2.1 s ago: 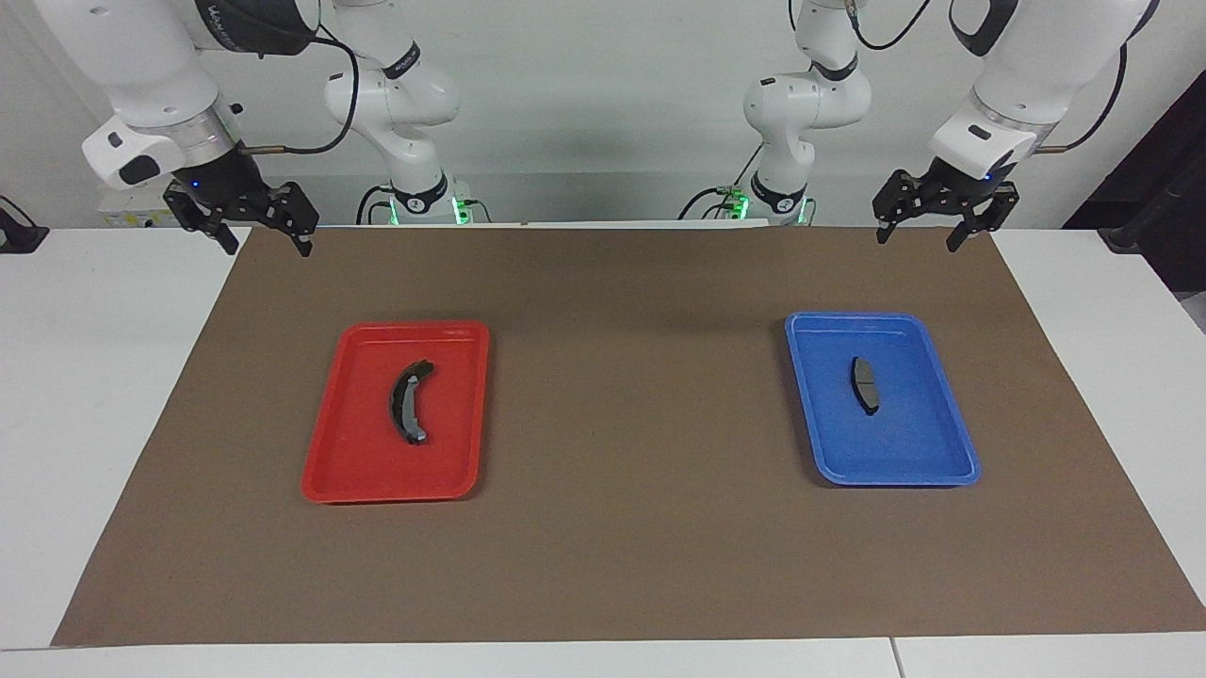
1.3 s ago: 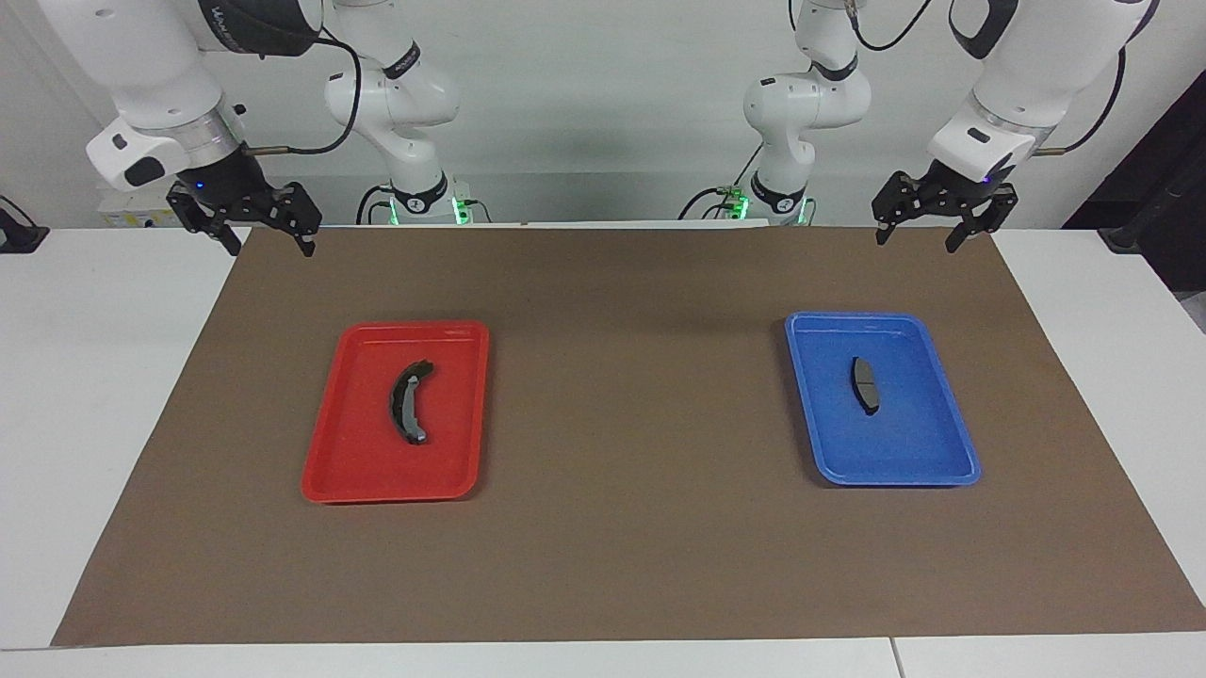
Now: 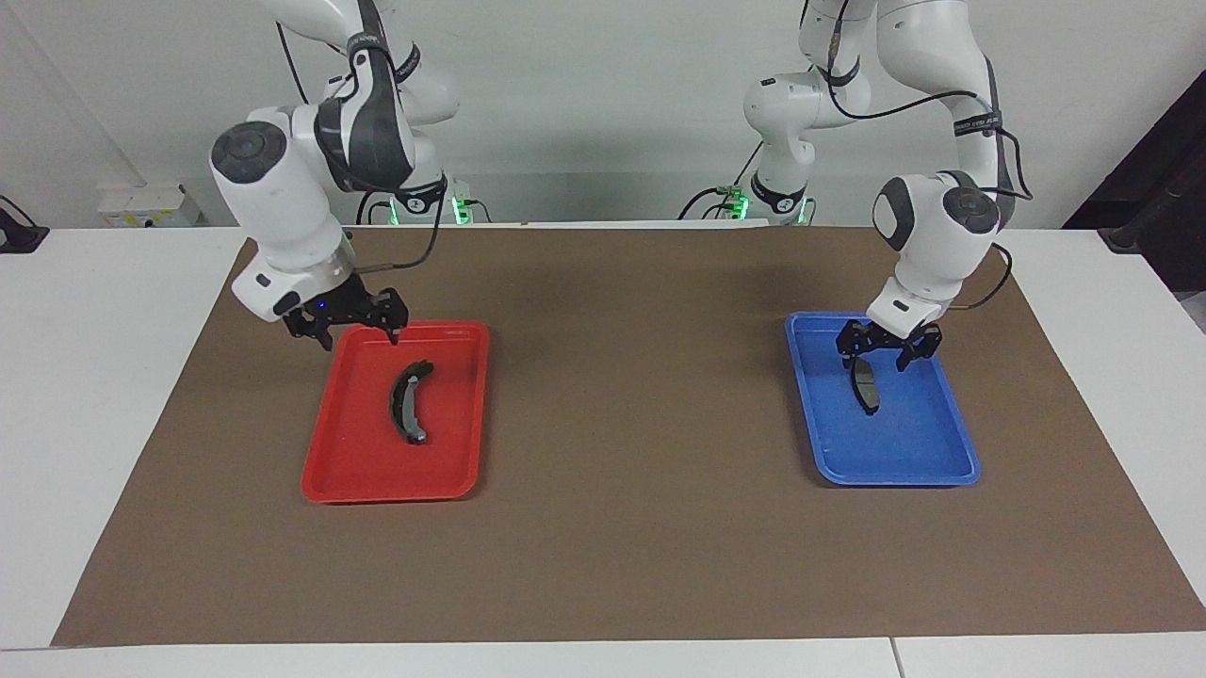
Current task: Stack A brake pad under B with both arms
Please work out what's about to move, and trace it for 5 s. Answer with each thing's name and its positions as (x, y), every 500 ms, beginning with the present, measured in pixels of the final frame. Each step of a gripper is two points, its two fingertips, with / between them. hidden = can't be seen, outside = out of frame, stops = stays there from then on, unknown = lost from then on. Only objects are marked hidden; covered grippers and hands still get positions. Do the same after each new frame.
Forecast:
curved dark brake shoe: (409, 401) (409, 401) (409, 401) (409, 401) (409, 401) (407, 402) (382, 402) (350, 401) stops
small gray brake pad: (865, 384) (865, 384) (865, 385) (869, 386) (869, 384) (779, 365) (681, 363) (608, 380) (588, 377) stops
robot's left gripper: (850, 367)/(900, 368) (847, 378)/(894, 379) (847, 383)/(884, 385) (857, 384)/(878, 385) (874, 380)/(897, 380) (765, 362)/(788, 360) (641, 349)/(664, 346) (595, 382)/(616, 380) (576, 377)/(597, 376) stops
robot's right gripper: (334, 349)/(395, 344) (369, 389)/(423, 385) (383, 401)/(427, 397) (389, 401)/(421, 399) (391, 400)/(420, 398) (393, 401)/(416, 399) (375, 399)/(400, 398) (339, 394)/(364, 393) stops

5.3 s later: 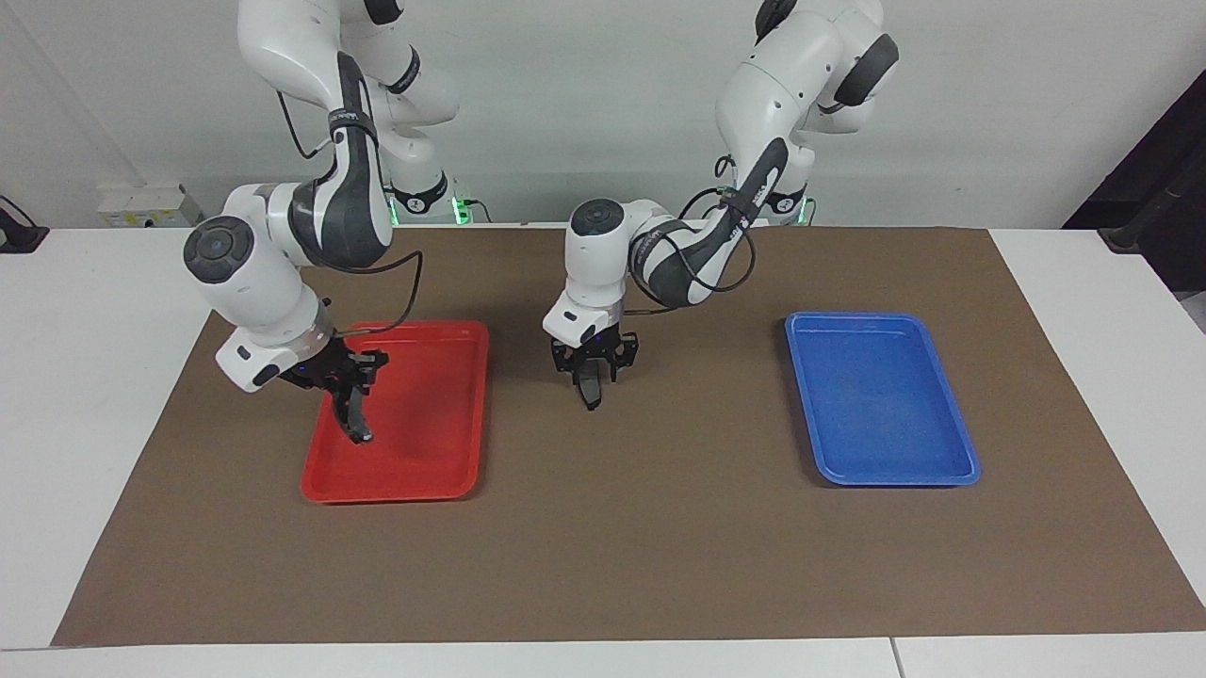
curved dark brake shoe: (350, 401) (368, 399) (489, 377) (555, 370) (583, 374) stops
robot's left gripper: (577, 385)/(610, 382) (608, 380)/(660, 373) (736, 306)/(798, 301) (898, 233)/(964, 229) (885, 232)/(951, 230) (886, 237)/(951, 234) (898, 243)/(963, 239) stops
robot's right gripper: (340, 393)/(365, 392) (354, 391)/(379, 389) (468, 374)/(492, 372) (553, 369)/(576, 367) (571, 373)/(593, 370) (571, 376)/(592, 374) (570, 375)/(591, 373) (569, 375)/(590, 373) (569, 375)/(590, 373) (559, 374)/(607, 369) (487, 351)/(544, 351)

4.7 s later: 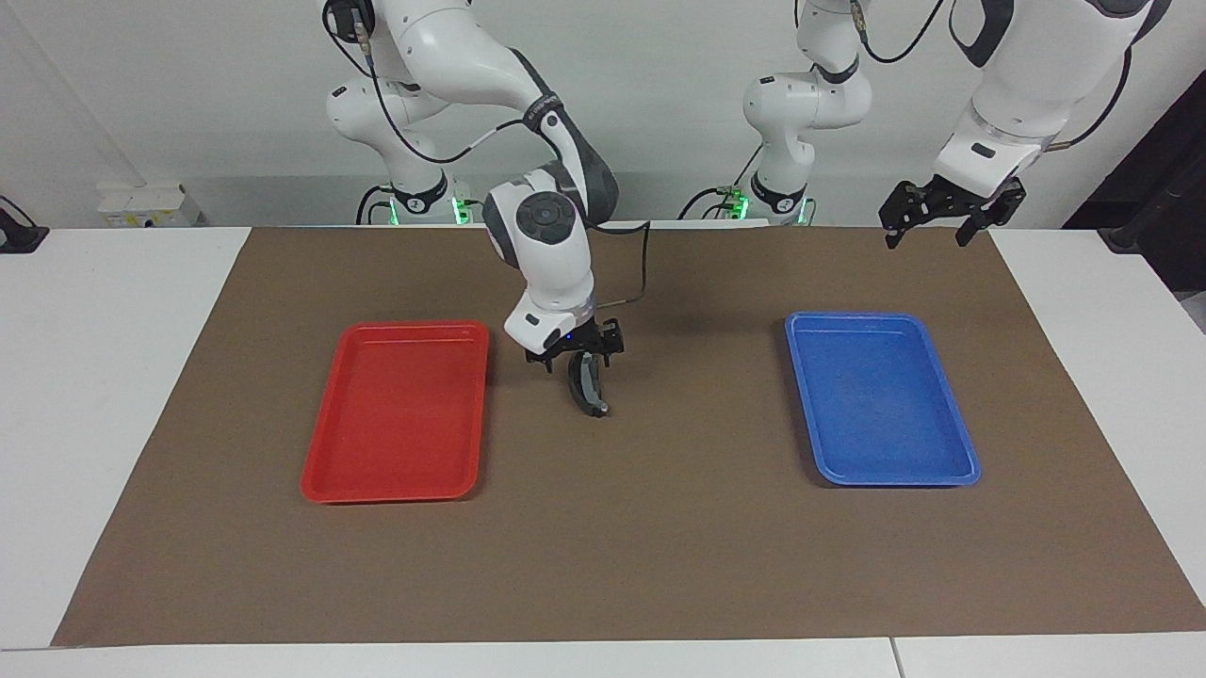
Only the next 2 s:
robot's right gripper: (551, 370)/(603, 365) (444, 334)/(503, 334) (346, 266)/(408, 264) (291, 255)/(357, 256) (270, 252)/(336, 255)

